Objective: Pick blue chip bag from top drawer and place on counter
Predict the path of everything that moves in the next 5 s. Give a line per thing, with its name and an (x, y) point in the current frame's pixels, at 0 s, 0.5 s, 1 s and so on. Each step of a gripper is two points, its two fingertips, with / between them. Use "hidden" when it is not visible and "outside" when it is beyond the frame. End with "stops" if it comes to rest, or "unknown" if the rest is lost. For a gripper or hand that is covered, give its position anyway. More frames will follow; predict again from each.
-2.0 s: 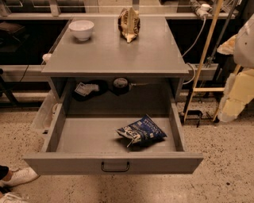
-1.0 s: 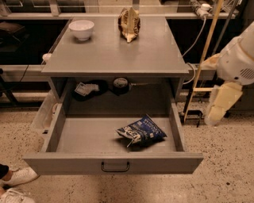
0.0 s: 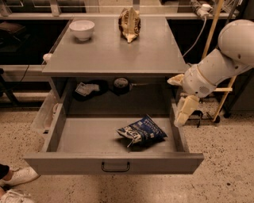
robot gripper: (177, 125)/(167, 81) (163, 127)/(159, 83) (142, 122)/(146, 81) (141, 127)/(144, 88) (140, 133)/(142, 94) (144, 136)/(147, 96) (148, 138)/(153, 98) (145, 139)/(150, 99) (143, 142)/(148, 103) (144, 146)/(146, 109) (143, 144)/(144, 110)

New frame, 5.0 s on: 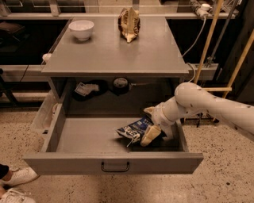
blue chip bag: (142, 131) (141, 130) (140, 129) (140, 122) (140, 104) (141, 87) (140, 81) (151, 52) (164, 29) (173, 23) (177, 30)
robot gripper: (143, 144)/(144, 110) (142, 140)/(143, 112) (141, 136)/(142, 115) (141, 127)/(141, 111) (141, 110)/(142, 94) (141, 93)/(143, 77) (140, 87)/(142, 71) (150, 59)/(152, 44) (161, 35)/(162, 21) (168, 30)/(169, 16) (172, 35)/(171, 22)

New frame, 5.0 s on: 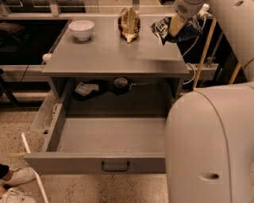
blue chip bag: (177, 30) (175, 29) (175, 29) (174, 43) (171, 52) stops
robot gripper: (172, 35)/(171, 22) (171, 34)/(170, 22) (171, 34)/(170, 22) (170, 47)/(170, 35) (169, 57)/(169, 45) (169, 57)/(169, 45) (168, 57)/(168, 44) (165, 58)/(166, 39) (163, 59)/(165, 33) outside outside

